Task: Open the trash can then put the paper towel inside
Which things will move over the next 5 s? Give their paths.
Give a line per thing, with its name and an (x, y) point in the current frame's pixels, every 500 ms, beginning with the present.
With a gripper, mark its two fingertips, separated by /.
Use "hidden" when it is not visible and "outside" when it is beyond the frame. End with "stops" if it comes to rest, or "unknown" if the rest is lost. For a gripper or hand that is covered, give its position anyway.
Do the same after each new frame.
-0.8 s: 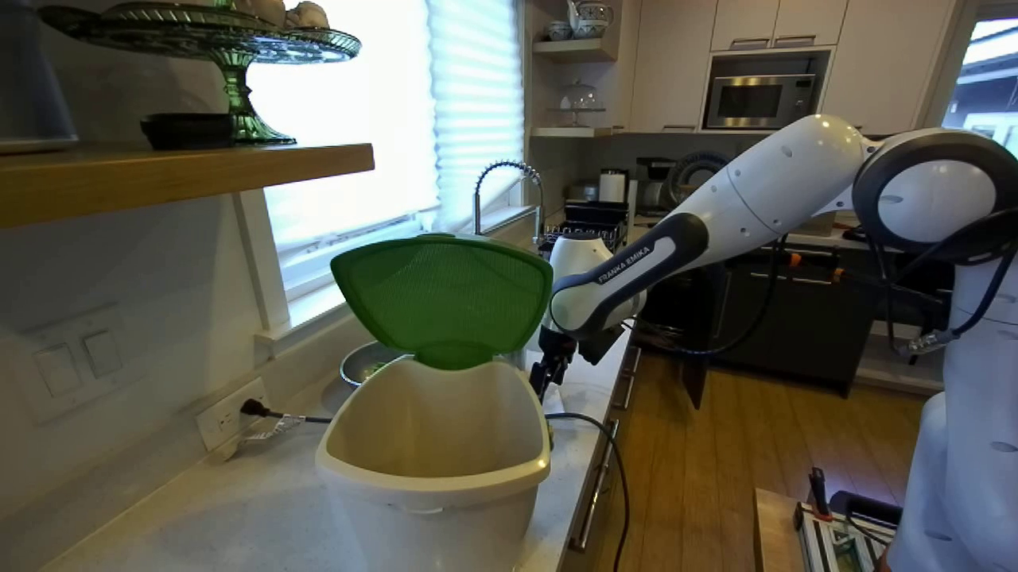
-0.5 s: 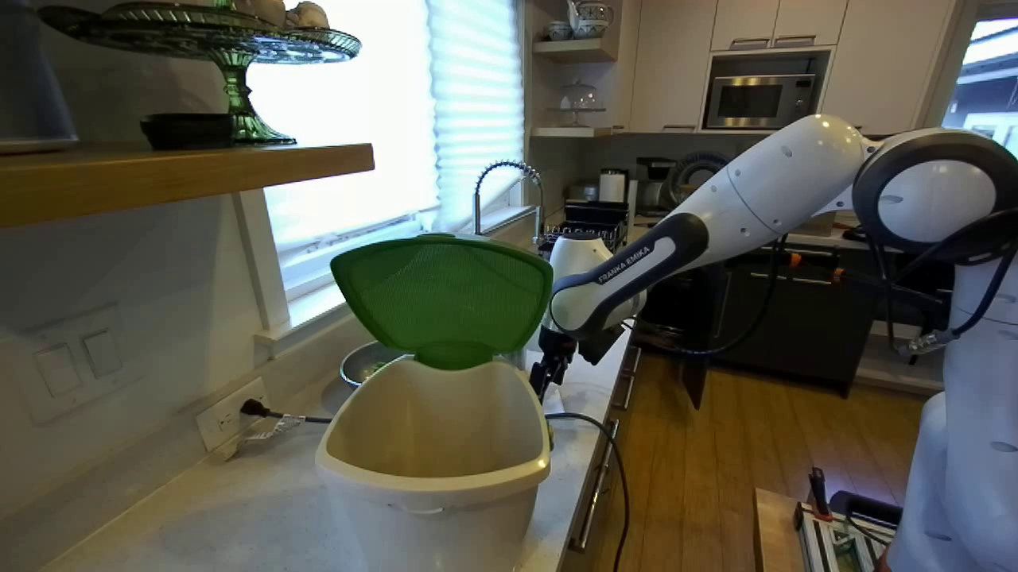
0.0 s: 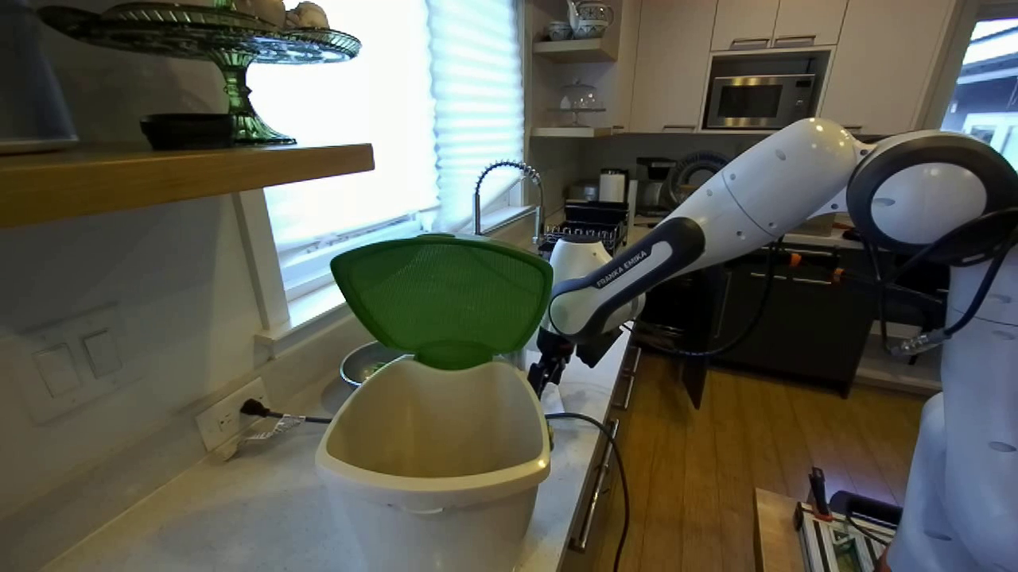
white paper towel: (534, 400) (534, 400) (534, 400) (542, 382) (554, 352) (584, 336) (606, 332) (611, 337) (594, 345) (558, 351) (513, 360)
gripper: (554, 383)/(536, 404) (552, 382)/(534, 404) (547, 396)/(537, 409) (543, 395)/(543, 396) (552, 358)/(552, 358) (601, 335)/(601, 335) (625, 330)/(625, 330) (624, 333)/(624, 334) (643, 337)/(643, 338) (605, 348)/(606, 349) (525, 362)/(525, 362)

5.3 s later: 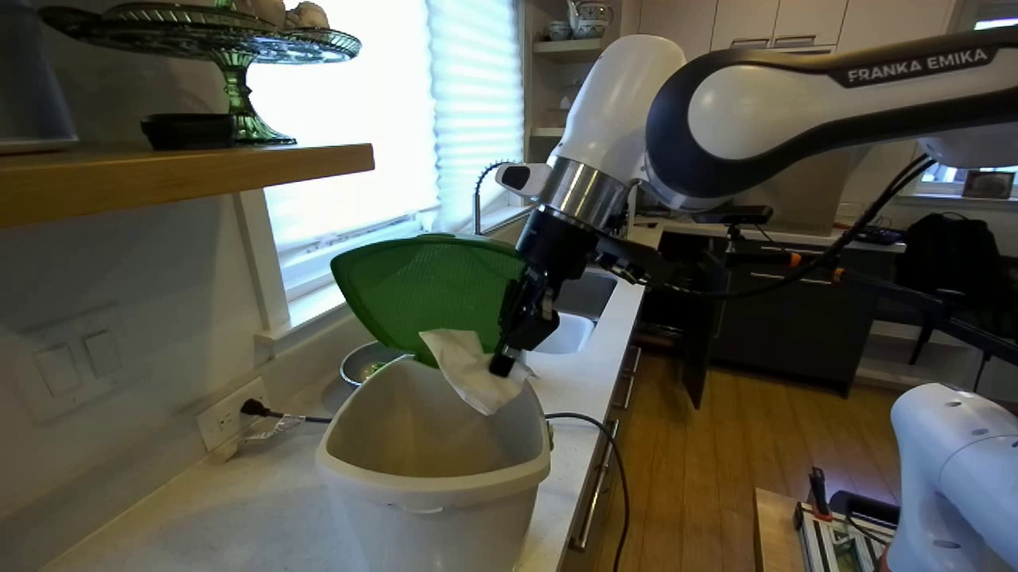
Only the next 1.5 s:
gripper: (497, 372)/(498, 373) (482, 357)/(490, 379) (511, 292)/(530, 323) (567, 261)/(589, 287)

